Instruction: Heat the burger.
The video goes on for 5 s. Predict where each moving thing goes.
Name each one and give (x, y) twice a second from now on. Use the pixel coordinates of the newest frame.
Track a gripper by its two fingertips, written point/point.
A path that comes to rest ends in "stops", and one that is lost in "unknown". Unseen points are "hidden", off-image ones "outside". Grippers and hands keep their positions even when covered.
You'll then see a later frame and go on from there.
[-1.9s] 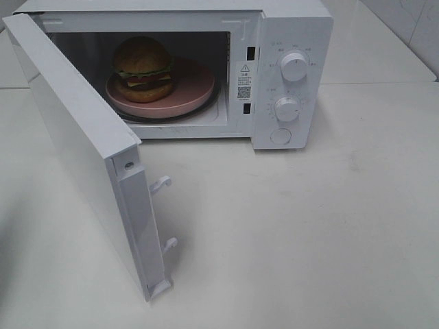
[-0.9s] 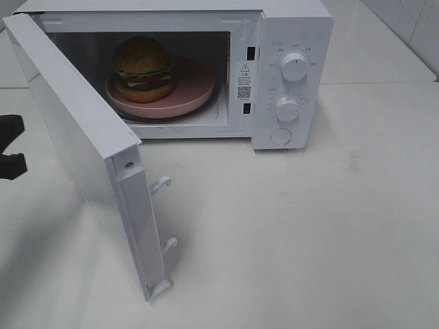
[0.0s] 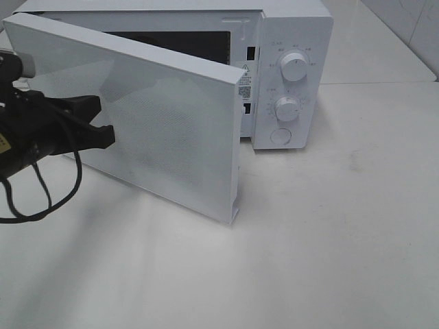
white microwave door: (134, 114) (141, 95) (144, 86) stops
left gripper: (99, 104)/(70, 102) (140, 82)/(108, 81) (169, 79)/(136, 77) (186, 87)/(150, 84) (192, 93)/(157, 89) (182, 89)/(149, 86) (196, 139)/(152, 133) (157, 192)/(109, 183) (85, 181)/(33, 176) outside outside

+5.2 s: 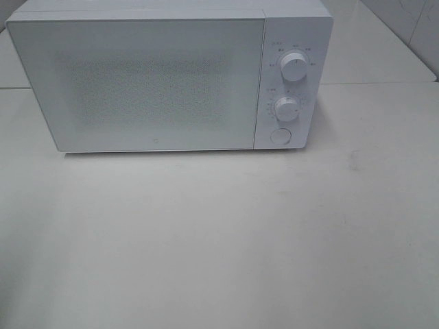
right gripper: outside outside outside outside outside outside outside outside outside (392, 80)/(436, 80) (345, 93)/(401, 89)

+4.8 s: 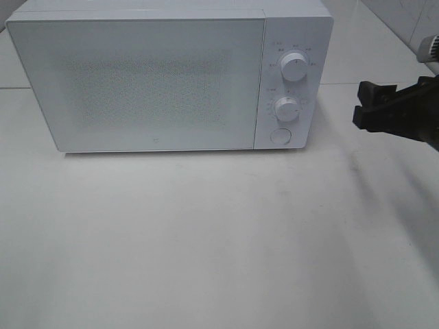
right gripper: (361, 86)/(418, 82) (326, 100)/(380, 98) (292, 113)/(344, 113) (271, 114)/(323, 114) (266, 107)/(316, 107) (262, 104)/(310, 104) (263, 107)/(307, 107) (271, 109)/(301, 109) (273, 107)/(299, 111) (278, 102)/(296, 116) (281, 99)/(293, 119)

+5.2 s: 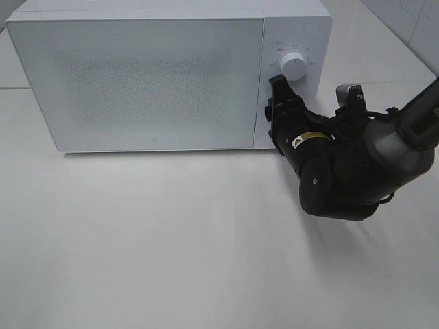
right gripper: (281, 98)/(292, 120) (282, 97)/(288, 121) (285, 97)/(284, 121) (285, 96)/(283, 122) (295, 92)/(290, 127) (303, 89)/(300, 133) (292, 99)/(303, 141) (292, 131)/(320, 158) (327, 166)/(357, 189) (363, 200)/(394, 219) outside

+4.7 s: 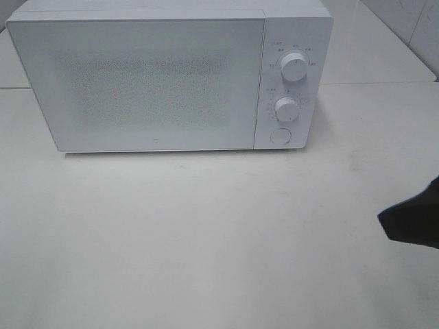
right gripper: (379, 217)/(412, 233) outside outside outside outside outside outside outside (378, 93)/(423, 97) (339, 114)/(386, 117) (300, 134)/(348, 136)

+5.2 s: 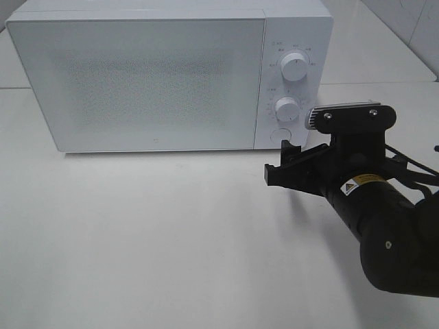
white microwave door: (144, 84) (144, 84) (144, 84) (144, 84) (144, 84) (144, 84) (144, 84) (144, 84) (140, 98) (118, 129) (102, 142)
right gripper: (285, 143)/(333, 144) (289, 149)/(322, 151) (299, 146)/(312, 155) (302, 149)/(305, 160) (295, 148)/(298, 157) (286, 139)/(289, 148) (278, 131)/(281, 139) (278, 132)/(280, 140) (277, 132)/(279, 139) (277, 132)/(279, 138) (278, 127)/(280, 134)

